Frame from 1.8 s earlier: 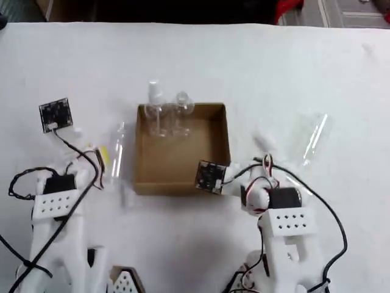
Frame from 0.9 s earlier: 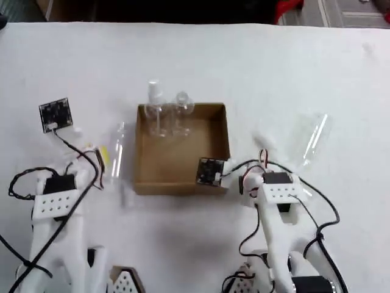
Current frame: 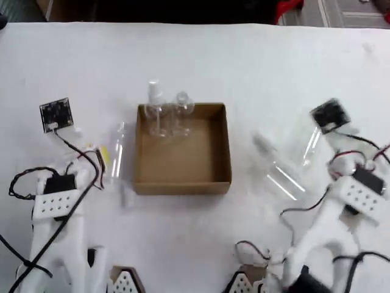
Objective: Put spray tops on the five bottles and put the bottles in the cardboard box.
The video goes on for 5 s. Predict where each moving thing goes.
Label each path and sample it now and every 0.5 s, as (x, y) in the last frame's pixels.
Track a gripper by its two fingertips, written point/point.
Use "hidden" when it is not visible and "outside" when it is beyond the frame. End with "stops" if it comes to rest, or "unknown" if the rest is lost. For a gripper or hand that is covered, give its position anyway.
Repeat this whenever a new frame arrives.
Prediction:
white spray top: hidden hidden hidden hidden hidden (353, 164) (330, 126) (307, 88) (280, 94) (269, 113) (272, 106)
right gripper: (331, 173)/(344, 168) (342, 176)/(355, 171) (349, 178)/(363, 172) (351, 179)/(365, 173) (353, 180)/(367, 174) (344, 163)/(359, 158) (319, 120)/(337, 117) (294, 77)/(315, 76) (265, 79)/(286, 76) (254, 96)/(274, 91) (256, 89)/(278, 83)

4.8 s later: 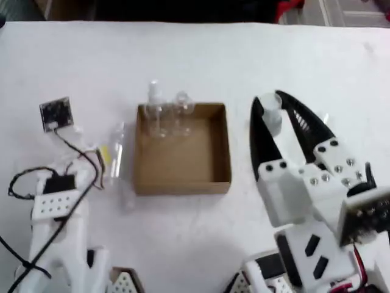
white spray top: (272, 114) (272, 94) (242, 81) (182, 49) (168, 43) (173, 51) (170, 55) (169, 59) (170, 67) (172, 71) hidden
right gripper: (256, 96)/(277, 91) (257, 78)/(280, 71) (225, 67)/(247, 57) (165, 36)/(189, 32) (152, 29)/(172, 25) (159, 37)/(174, 31) (156, 42)/(171, 35) (154, 46)/(169, 40) (155, 54)/(169, 48) (158, 60)/(172, 53) (160, 60)/(178, 50)

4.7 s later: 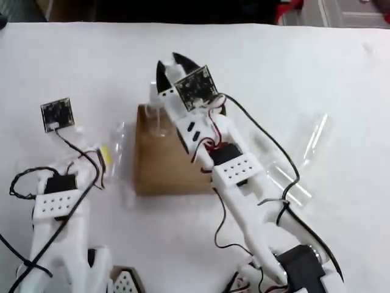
white spray top: (173, 71) hidden hidden (179, 98) stops
right gripper: (160, 60)/(173, 53) (160, 60)/(182, 48) (183, 58)/(201, 48) (240, 81)/(249, 79) (275, 119)/(286, 117) (305, 152)/(318, 147) (276, 163)/(289, 154) (265, 168)/(278, 156) (264, 169)/(275, 158) stops

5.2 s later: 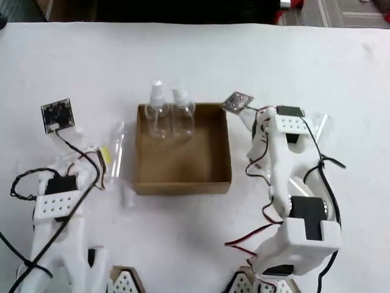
clear plastic bottle: (290, 182) (291, 180) (292, 177) hidden hidden (220, 115) (213, 112) (208, 114) (209, 114) (207, 115) (203, 115)
right gripper: (264, 168)/(273, 160) (266, 163)/(275, 155) (268, 158)/(276, 150) (263, 135)/(271, 127) (231, 91)/(240, 87) (218, 75)/(226, 74) (211, 76)/(219, 75) (205, 81)/(212, 80) (205, 82)/(212, 81) (202, 85)/(209, 83) (196, 85)/(203, 83)

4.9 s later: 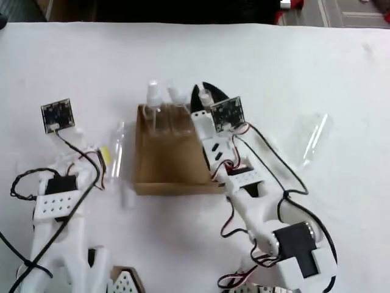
right gripper: (196, 84)/(204, 82) (196, 89)/(203, 87) (197, 89)/(219, 80) (211, 73)/(236, 67) (276, 69)/(299, 68) (284, 109)/(305, 101) (276, 138)/(294, 125) (266, 146)/(279, 135) (265, 137)/(275, 128) (286, 77)/(300, 71) (273, 26)/(294, 24)

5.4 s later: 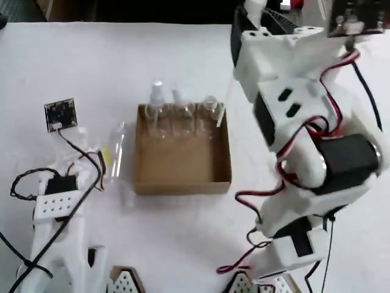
white spray top: (250, 21) (229, 40) (226, 98) (226, 27) (215, 23) (205, 37) (206, 52) (209, 61) (210, 61) (207, 63) (204, 68)
right gripper: (239, 6)/(264, 7) (215, 32)/(242, 29) (209, 86)/(239, 79) (211, 20)/(240, 14) (200, 19)/(229, 12) (193, 33)/(216, 26) (196, 46)/(214, 40) (198, 54)/(215, 48) (199, 54)/(216, 48) (197, 58)/(213, 52) (194, 65)/(210, 59)

